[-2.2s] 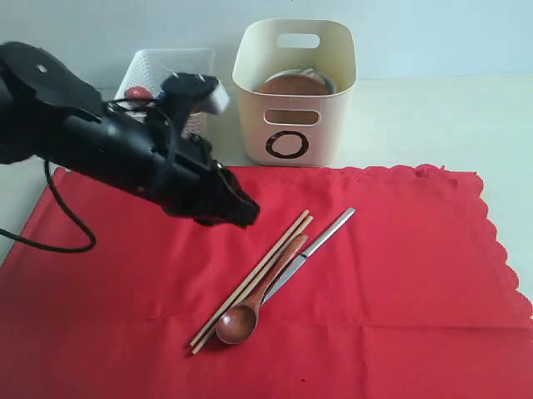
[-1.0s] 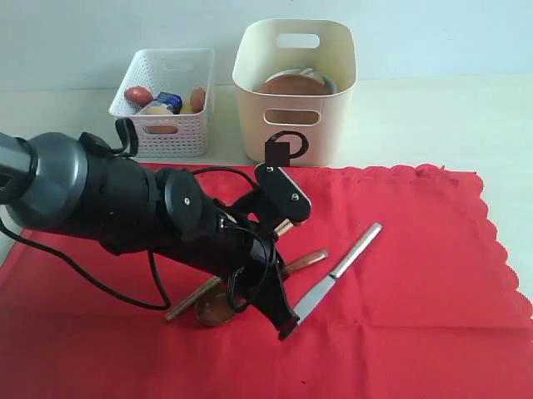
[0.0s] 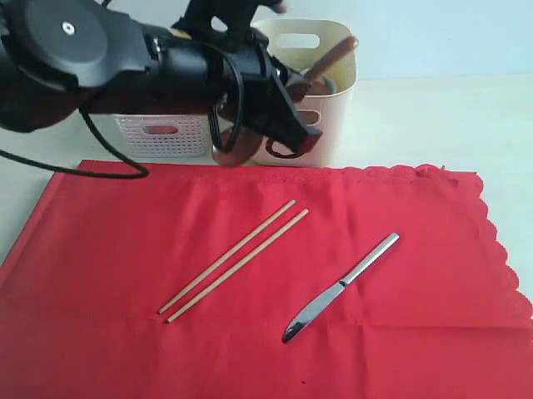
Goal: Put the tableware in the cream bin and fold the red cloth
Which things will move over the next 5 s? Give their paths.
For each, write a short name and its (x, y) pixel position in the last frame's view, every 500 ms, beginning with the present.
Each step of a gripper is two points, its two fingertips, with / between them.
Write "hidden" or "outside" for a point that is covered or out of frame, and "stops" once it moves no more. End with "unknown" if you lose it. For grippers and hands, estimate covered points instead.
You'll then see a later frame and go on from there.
brown wooden spoon: (282, 104) (262, 39) (280, 37) (286, 43) (290, 56) (285, 81) (274, 102) stops
wooden chopstick: (227, 257) (227, 257) (227, 257) (227, 257) (227, 257) (227, 257) (227, 257) (227, 257) (226, 255) (225, 249) (224, 243)
wooden chopstick: (237, 266) (237, 266) (237, 266) (237, 266) (237, 266) (237, 266) (237, 266) (237, 266) (236, 263) (232, 256) (227, 248)
robot's left gripper: (302, 84)/(309, 89) outside outside (311, 5)/(317, 8) (305, 5)/(330, 15) (288, 1)/(340, 18) outside/(375, 10) (296, 138)/(297, 138) (265, 202)/(276, 214) (243, 229)/(271, 262) (247, 240)/(254, 247)

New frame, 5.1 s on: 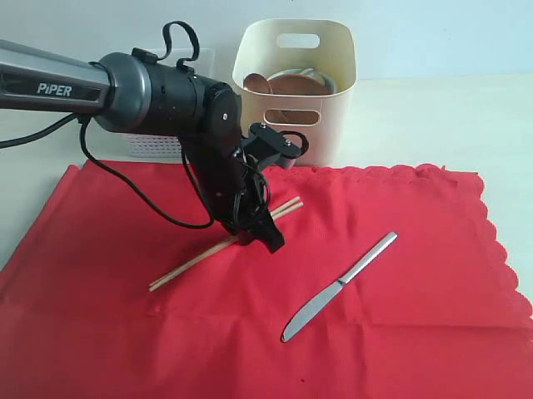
wooden chopstick: (224, 242) (224, 253) (220, 256) (214, 253) (215, 256) (215, 259) (215, 259) (210, 249) (254, 76) (287, 61) (292, 76)
wooden chopstick: (227, 247) (228, 258) (223, 260) (217, 256) (220, 259) (222, 261) (222, 261) (217, 250) (258, 77) (291, 61) (309, 75)
robot's left gripper: (249, 242)/(252, 246) (246, 244)/(250, 248) (233, 239)/(252, 259) (237, 248)/(241, 252) (227, 232)/(246, 252) (230, 231)/(250, 251) (226, 245)/(245, 267) (231, 251)/(239, 259) (279, 30)/(291, 36) outside outside

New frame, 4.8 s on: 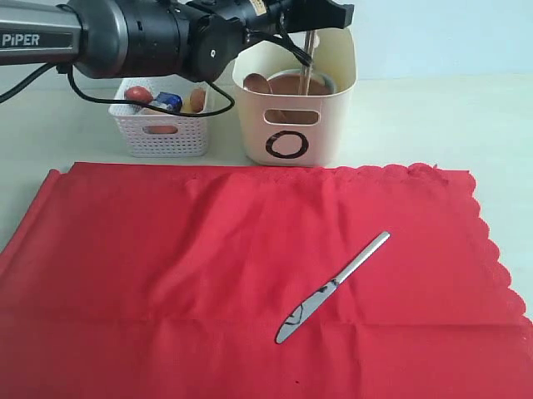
wooden chopstick: (304, 70) (275, 86) (269, 90) (269, 90) hidden hidden (267, 87) (267, 87) hidden (267, 87) (267, 87)
wooden chopstick: (309, 71) (310, 80) (310, 82) (310, 82) (310, 82) (310, 82) (310, 82) (310, 82) hidden (310, 82) (310, 82)
silver table knife: (332, 287) (332, 287) (332, 287) (332, 287) (332, 287) (332, 287) (336, 288) (342, 262) (334, 161) (307, 44) (299, 53)
robot's left gripper: outside outside outside (260, 40)/(260, 40) (307, 215)/(307, 216) (314, 259)/(341, 296) (347, 280)/(361, 300) (352, 278)/(359, 288) (339, 165)/(348, 173) (322, 1)/(333, 5) outside

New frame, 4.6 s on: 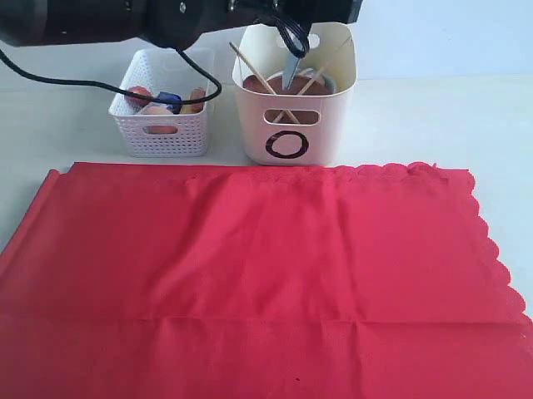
silver table knife: (301, 30) (298, 59) (312, 81) (322, 94) stops
robot's left gripper: outside outside outside outside outside outside outside (98, 44)/(99, 44) (22, 119)/(22, 119) (9, 182)/(45, 191) (17, 241)/(67, 244)

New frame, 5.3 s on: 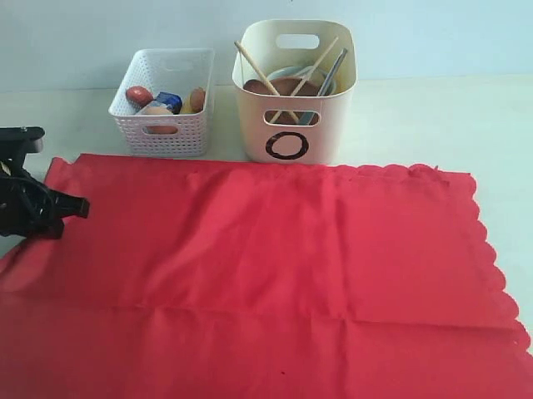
red scalloped cloth: (258, 283) (250, 286) (222, 273) (208, 271) (205, 270) (209, 273) (206, 276) (249, 288) (259, 293) stops
robot's left gripper: (38, 239)/(63, 239) (36, 248)/(40, 248) outside outside (19, 160)/(24, 161) (66, 167)/(71, 169) (152, 180)/(157, 183) (278, 218)/(283, 221) (287, 210)/(339, 231) (216, 81)/(219, 82) (11, 76)/(12, 76)
robot's right gripper: outside (511, 155)/(511, 154) (295, 271)/(295, 271) (211, 303)/(211, 303) (200, 325)/(200, 325) (302, 212)/(303, 212) (361, 298)/(361, 298) (359, 253)/(359, 253) (404, 180)/(404, 180) (396, 185)/(396, 185) (280, 282)/(280, 282)

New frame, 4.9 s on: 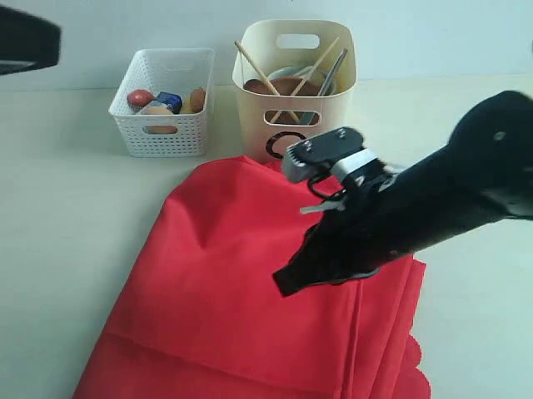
red scalloped cloth: (258, 293) (261, 293) (396, 284) (421, 284) (446, 284) (467, 284) (467, 280) (459, 257) (441, 214) (442, 207) (442, 173)
robot's left gripper: (52, 47)/(53, 47) outside outside stops
robot's right gripper: (296, 267)/(296, 267) (293, 304)/(293, 304) (432, 280)/(433, 280) (326, 246)/(326, 246) (380, 252)/(380, 252) (456, 231)/(456, 231) (491, 251)/(491, 251) (470, 232)/(470, 232) (437, 162)/(437, 162) (439, 232)/(439, 232) (439, 186)/(439, 186)

